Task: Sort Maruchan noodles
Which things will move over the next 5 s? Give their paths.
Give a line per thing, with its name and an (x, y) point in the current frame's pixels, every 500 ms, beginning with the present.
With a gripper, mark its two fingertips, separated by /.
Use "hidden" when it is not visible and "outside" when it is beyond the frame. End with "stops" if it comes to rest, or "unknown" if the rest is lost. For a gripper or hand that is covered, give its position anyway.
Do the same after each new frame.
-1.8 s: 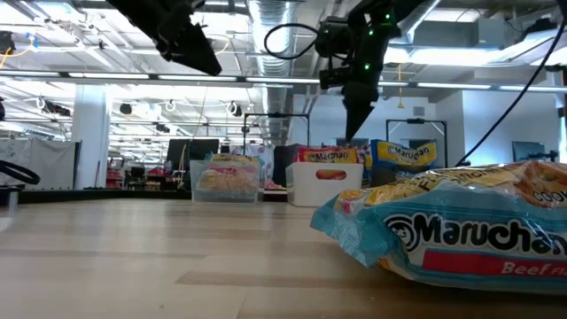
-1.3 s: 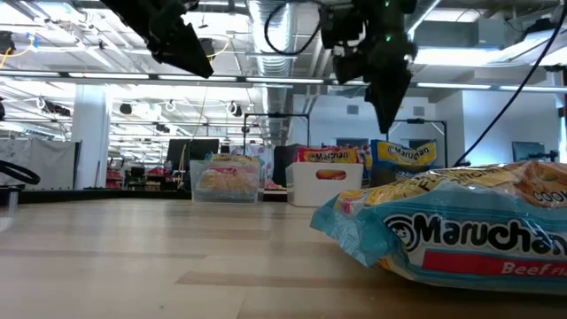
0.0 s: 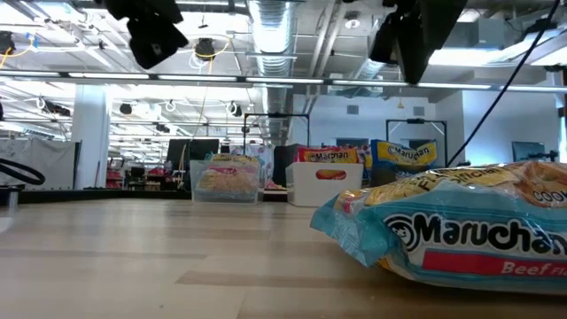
teal beef ramen packet: (464, 225) (464, 225) (469, 226) (460, 221) (392, 194) (322, 168) (263, 139) (234, 108) (240, 99) (238, 114) (236, 127)
robot's left gripper: (188, 39)/(183, 19) (159, 12)/outside (149, 4)/outside (153, 10)/outside (158, 18)/outside (183, 38)/(178, 24) (198, 54)/(200, 52) (200, 66)/(204, 64) (200, 67)/(204, 65) (194, 84)/(201, 83) (211, 85)/(216, 80)
robot's right gripper: (436, 47)/(413, 83) (467, 91)/(432, 126) (473, 170)/(435, 192) (490, 218)/(460, 227) (436, 208)/(435, 209) (332, 133)/(332, 133) (276, 123)/(276, 123) (254, 98)/(254, 98) (261, 83)/(261, 83) (255, 106)/(255, 106) (251, 113)/(251, 113)

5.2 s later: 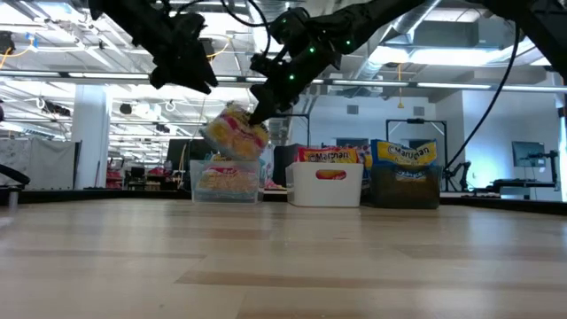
teal beef ramen packet: (236, 134) (236, 140) (237, 146) (235, 151) (231, 154) (230, 156) (231, 160) (232, 166) (233, 172) stops
robot's left gripper: (211, 89)/(216, 84) (215, 127)/(220, 124) (212, 153)/(219, 151) (204, 159)/(210, 157) (203, 137)/(209, 133) (203, 117)/(209, 113) (215, 119)/(222, 115) (212, 146)/(219, 143) (211, 145)/(218, 142) (196, 134)/(203, 131) (183, 116)/(188, 110)
robot's right gripper: (251, 122)/(251, 122) (252, 126)/(252, 126) (252, 128)/(253, 127) (249, 126)/(253, 125) (238, 116)/(243, 116) (239, 130)/(245, 131) (242, 136)/(248, 137) (243, 137)/(249, 139) (247, 150)/(254, 152) (248, 142)/(255, 144) (251, 128)/(258, 133)

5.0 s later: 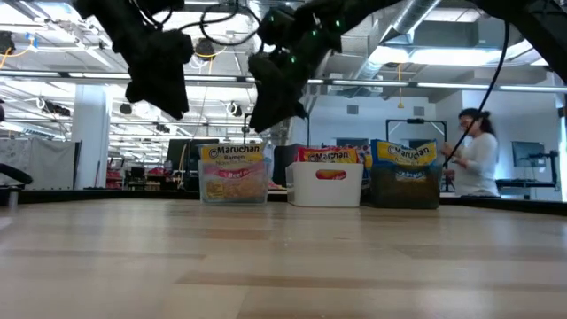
robot's left gripper: (183, 116)/(188, 110) (146, 106)/(144, 95) (76, 87)/(68, 67) outside outside outside outside outside outside (38, 210)/(38, 210) (145, 174)/(145, 174)
robot's right gripper: (251, 128)/(258, 133) (258, 110)/(264, 119) (270, 72)/(276, 88) (268, 11)/(276, 42) outside/(279, 28) outside/(276, 33) outside/(275, 35) outside/(275, 36) outside/(275, 40) (303, 79)/(319, 93) (322, 108)/(330, 117)

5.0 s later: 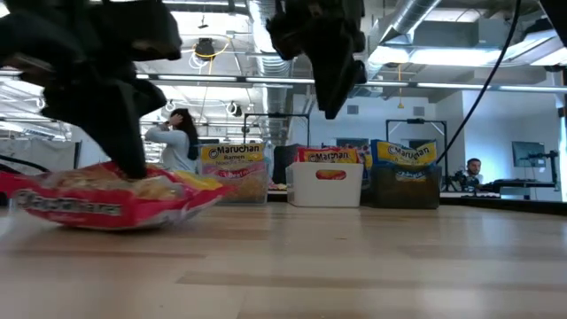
red beef ramen packet: (112, 197) (148, 195) (170, 193) (194, 188) (220, 176) (242, 161) (263, 146) (266, 139) (270, 132) (273, 128) (278, 124)
robot's left gripper: (145, 174)/(145, 174) (180, 174)/(180, 174) (196, 174)/(196, 174) (206, 172)/(206, 172) (230, 157)/(230, 157) (252, 139)/(252, 139) (270, 122)/(270, 122) (281, 111)/(281, 111) (284, 105)/(284, 105) (286, 100)/(286, 100) (269, 59)/(269, 59)
robot's right gripper: (322, 108)/(330, 117) (362, 121)/(363, 127) (387, 121)/(384, 127) (407, 136)/(407, 145) (354, 146)/(358, 159) (311, 115)/(318, 139) (303, 109)/(316, 137) (297, 100)/(311, 130) (299, 107)/(309, 126) (301, 117)/(301, 118) (305, 122)/(305, 122)

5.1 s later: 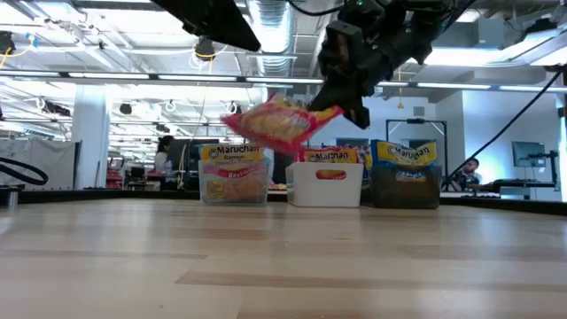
red beef ramen packet: (280, 123) (307, 95) (322, 123) (332, 147) (327, 157) (326, 160) (321, 166) (322, 171) stops
robot's left gripper: (260, 45)/(260, 45) (238, 42)/(238, 42) (236, 46)/(236, 46) (234, 50)/(234, 50) (231, 53)/(231, 53) (229, 56)/(229, 56) (228, 58)/(228, 58) (227, 59)/(227, 59) (226, 61)/(226, 61) (225, 63)/(225, 63) (220, 65)/(220, 65)
robot's right gripper: (306, 113)/(307, 113) (326, 88)/(327, 88) (340, 113)/(340, 113) (345, 130)/(345, 130) (337, 138)/(337, 138) (337, 143)/(337, 142) (332, 152)/(332, 152) (336, 160)/(336, 160) (328, 158)/(328, 158) (326, 158)/(326, 156) (337, 145)/(339, 144)

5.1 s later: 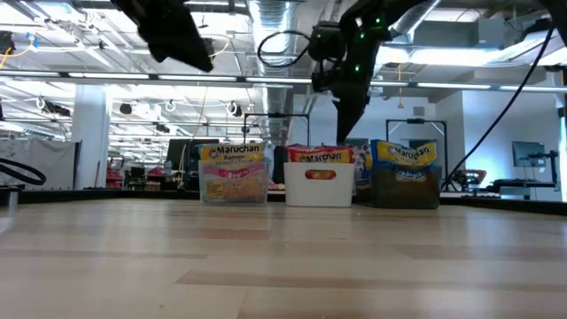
robot's left gripper: (216, 65)/(216, 65) (175, 40)/(175, 40) (146, 68)/(146, 68) (135, 73)/(135, 73) (139, 76)/(139, 76) (145, 82)/(145, 82) stops
robot's right gripper: (339, 141)/(341, 141) (331, 81)/(331, 89) (362, 75)/(359, 86) (394, 78)/(388, 93) (424, 58)/(412, 74) (444, 63)/(431, 79) (452, 72)/(440, 85) (445, 84)/(437, 95) (444, 93)/(436, 102) stops

